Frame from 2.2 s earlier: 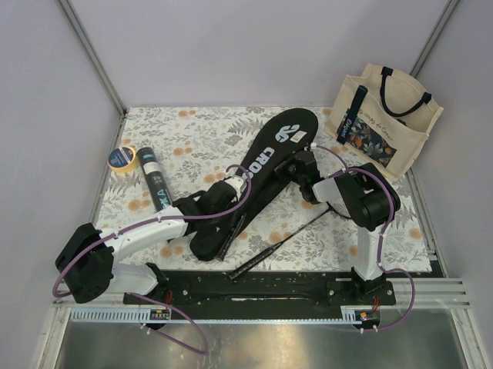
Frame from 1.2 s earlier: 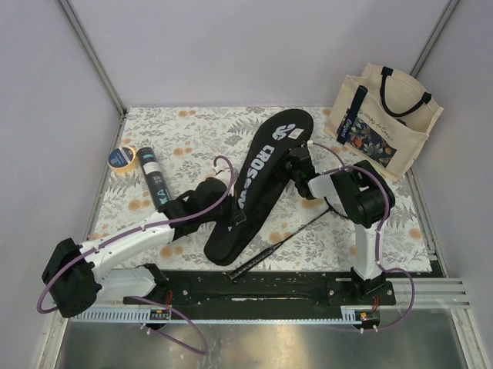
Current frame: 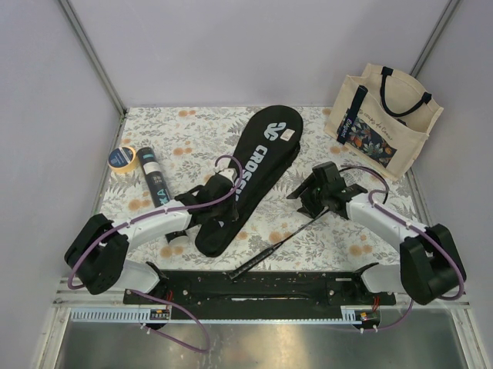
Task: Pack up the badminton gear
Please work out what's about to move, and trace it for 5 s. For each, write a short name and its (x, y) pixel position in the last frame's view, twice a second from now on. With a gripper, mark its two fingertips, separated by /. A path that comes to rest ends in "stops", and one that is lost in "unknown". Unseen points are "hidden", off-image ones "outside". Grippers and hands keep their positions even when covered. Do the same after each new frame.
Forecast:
black Crossway racket cover: (254, 172) (256, 173) (257, 174) (257, 174) (259, 174) (260, 175) (260, 176) (255, 177) (248, 177) (247, 179) (242, 182)
black badminton racket: (314, 219) (314, 219) (314, 219) (315, 221) (307, 221) (292, 226) (281, 221) (273, 214) (263, 209) (262, 211) (257, 208)
robot's left gripper: (236, 215)/(236, 215) (243, 216)/(243, 216) (245, 215)/(245, 215) (245, 216)/(245, 216) (248, 214)/(248, 214) (251, 212)/(251, 212) (252, 216)/(252, 216) (253, 220)/(253, 220) (253, 220)/(253, 220) (251, 224)/(251, 224) (253, 226)/(253, 226)
robot's right gripper: (289, 197)/(299, 209) (310, 218)/(318, 230) (308, 222)/(314, 230) (308, 228)/(308, 228) (301, 229)/(301, 230) (288, 235)/(288, 235) (276, 226)/(277, 227) (270, 215)/(271, 215) (258, 209)/(258, 210) (257, 214)/(258, 215) (255, 210)/(256, 211)

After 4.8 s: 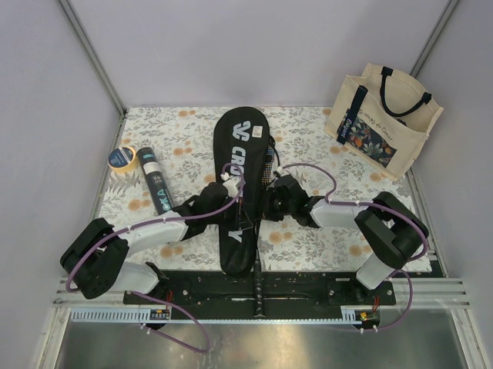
black Crossway racket cover: (241, 181) (244, 184) (248, 185) (252, 187) (253, 187) (253, 185) stops
black badminton racket: (257, 213) (257, 202) hidden hidden hidden hidden hidden hidden hidden hidden hidden
robot's left gripper: (252, 225)/(252, 225) (254, 228)/(254, 228) (254, 235)/(254, 235) (256, 232)/(256, 232) (250, 231)/(250, 231) (240, 232)/(243, 232) (218, 241)/(229, 242) (214, 235)/(225, 238) (227, 234)/(227, 234) (236, 237)/(236, 237) (239, 242)/(239, 242)
robot's right gripper: (254, 215)/(254, 215) (256, 202)/(256, 203) (256, 191)/(257, 192) (258, 187)/(258, 187) (257, 184)/(257, 185) (254, 181)/(255, 182) (256, 179)/(257, 180) (256, 178)/(256, 179) (257, 176)/(257, 177) (255, 175)/(255, 176) (254, 177)/(257, 183)

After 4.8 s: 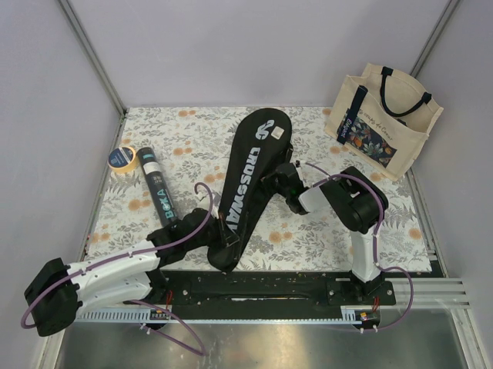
black Crossway racket cover: (253, 181) (251, 182) (252, 182) (252, 181) (254, 181) (260, 181) (262, 184) (265, 187) (266, 189) stops
robot's left gripper: (238, 238)/(238, 238) (241, 244)/(241, 244) (243, 242)/(243, 242) (244, 241)/(244, 241) (243, 238)/(243, 238) (241, 229)/(249, 230) (244, 239)/(253, 242) (245, 244)/(254, 246) (247, 237)/(258, 241) (254, 242)/(263, 246) (257, 249)/(266, 253)
robot's right gripper: (255, 176)/(256, 177) (255, 189)/(260, 196) (256, 223)/(262, 228) (250, 229)/(256, 234) (258, 228)/(258, 228) (265, 225)/(265, 225) (266, 225)/(266, 225) (279, 234)/(279, 234) (269, 230)/(269, 230) (271, 232)/(271, 232) (287, 239)/(289, 240)

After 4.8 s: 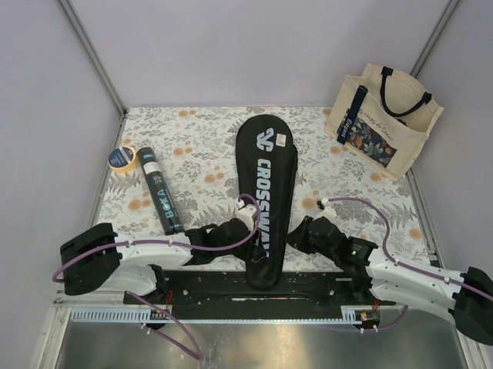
black Crossway racket cover: (266, 192) (265, 193) (265, 193) (261, 192) (256, 192) (253, 190) stops
robot's left gripper: (257, 249)/(266, 253) (255, 249)/(264, 252) (252, 247)/(262, 250) (243, 246)/(254, 249) (232, 229)/(247, 231) (222, 224)/(239, 225) (235, 240)/(250, 241) (231, 239)/(246, 239) (225, 237)/(240, 238) (228, 226)/(243, 229) (228, 228)/(244, 231)
robot's right gripper: (285, 238)/(287, 238) (286, 256)/(290, 257) (278, 258)/(278, 258) (279, 253)/(279, 253) (259, 255)/(260, 256) (264, 220)/(271, 221) (280, 160)/(292, 162) (288, 153)/(299, 158) (289, 161)/(295, 165) (298, 177)/(298, 177) (292, 174)/(298, 179)

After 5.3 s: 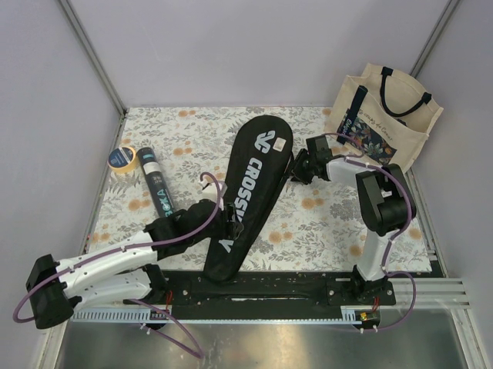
black Crossway racket cover: (251, 189) (251, 189) (251, 189) (251, 189) (251, 189) (253, 190) (257, 192) (263, 193) stops
robot's left gripper: (226, 223)/(242, 226) (222, 222)/(239, 225) (224, 224)/(242, 227) (223, 221)/(241, 222) (212, 213)/(230, 214) (212, 213)/(230, 214) (226, 232)/(241, 232) (232, 233)/(244, 232) (234, 232)/(246, 232) (234, 232)/(247, 231) (231, 231)/(245, 230)
robot's right gripper: (286, 175)/(292, 179) (282, 178)/(283, 179) (290, 191)/(290, 191) (273, 206)/(279, 211) (255, 221)/(261, 227) (259, 224)/(261, 226) (267, 226)/(268, 227) (274, 229)/(275, 230) (280, 232)/(281, 232) (285, 229)/(285, 229) (270, 219)/(270, 219)

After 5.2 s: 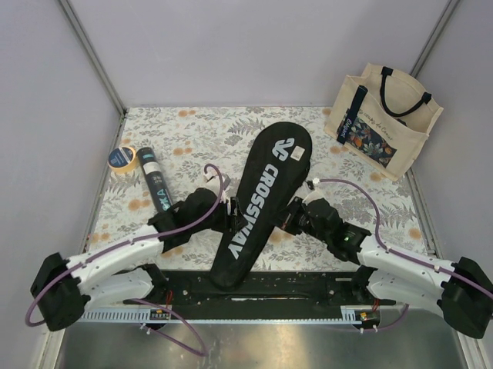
black Crossway racket cover: (265, 197) (265, 197) (265, 197) (267, 199) (272, 204) (276, 208) (265, 205) (256, 203) (255, 201) (250, 201) (250, 201)
robot's left gripper: (232, 219)/(247, 222) (244, 227)/(257, 236) (270, 236)/(281, 248) (275, 239)/(282, 245) (280, 235)/(280, 235) (270, 212)/(270, 212) (255, 205)/(255, 205) (255, 201)/(255, 201) (254, 198)/(254, 198) (254, 198)/(254, 198) (252, 203)/(252, 203)
robot's right gripper: (268, 218)/(268, 218) (275, 208)/(276, 208) (313, 205)/(315, 206) (323, 209)/(325, 211) (316, 211)/(321, 213) (314, 196)/(325, 198) (308, 178)/(316, 178) (293, 166)/(303, 165) (290, 151)/(297, 150) (284, 148)/(290, 148) (281, 152)/(285, 153)

